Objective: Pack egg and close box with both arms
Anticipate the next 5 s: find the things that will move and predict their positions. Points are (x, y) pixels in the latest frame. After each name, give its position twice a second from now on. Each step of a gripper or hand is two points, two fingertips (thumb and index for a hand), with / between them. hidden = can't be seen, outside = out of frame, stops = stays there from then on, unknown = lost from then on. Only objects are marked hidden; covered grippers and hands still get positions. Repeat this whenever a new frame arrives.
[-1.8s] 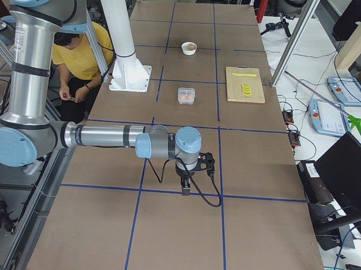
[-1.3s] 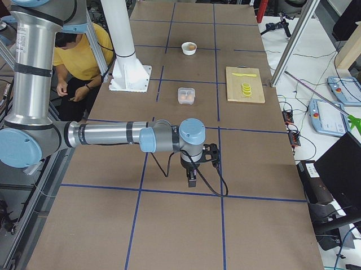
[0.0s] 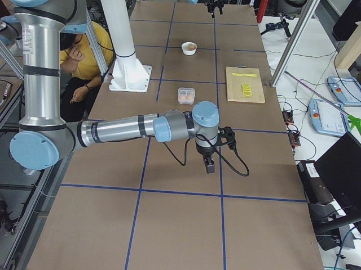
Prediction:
right gripper: (213, 17)/(221, 14) (206, 27)/(212, 24) (198, 36)/(203, 33) (191, 45)/(194, 42) (189, 48)/(192, 46) (188, 49)/(192, 47) (188, 49)/(192, 47) (188, 50)/(192, 48) (189, 49)/(193, 47) (191, 48)/(194, 46) (194, 46)/(198, 44)
hand on the left: (77, 48)/(82, 54) (75, 64)/(79, 70) (73, 80)/(75, 86) (71, 97)/(71, 101) stops

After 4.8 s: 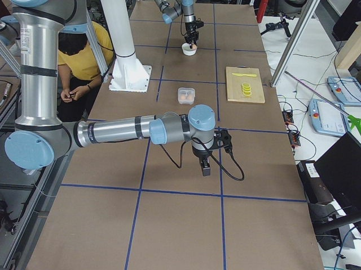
brown egg: (193, 47) (201, 44) (208, 41) (198, 60) (191, 74) (185, 86) (184, 89) (183, 92) stops
right gripper: (191, 48)/(195, 45) (198, 44)/(203, 42) (204, 42)/(211, 39) (194, 60)/(201, 58) (187, 74)/(194, 72) (181, 85)/(189, 84) (180, 87)/(189, 85) (178, 88)/(190, 86) (187, 76)/(200, 73) (197, 63)/(209, 59) (208, 48)/(219, 43)

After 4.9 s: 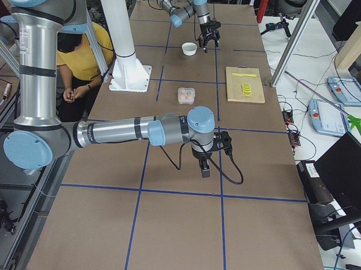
left gripper: (206, 177)/(206, 175) (204, 178)/(204, 176) (204, 176)/(204, 174) (203, 174)/(203, 171) (202, 167)/(202, 164) (199, 150)/(199, 148) (195, 131)/(195, 129) (190, 112)/(191, 110) (186, 97)/(188, 96) (190, 122)/(191, 120) (194, 147)/(195, 145)
right gripper: (206, 52)/(217, 47) (219, 21)/(227, 15) outside outside outside outside outside outside outside outside outside

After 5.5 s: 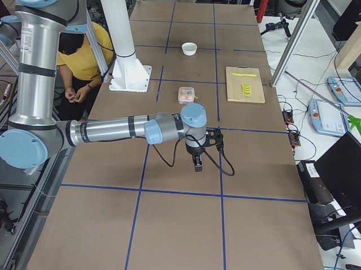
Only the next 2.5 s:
left gripper: (198, 171)/(198, 169) (194, 177)/(194, 175) (191, 183)/(191, 180) (187, 188)/(187, 186) stops

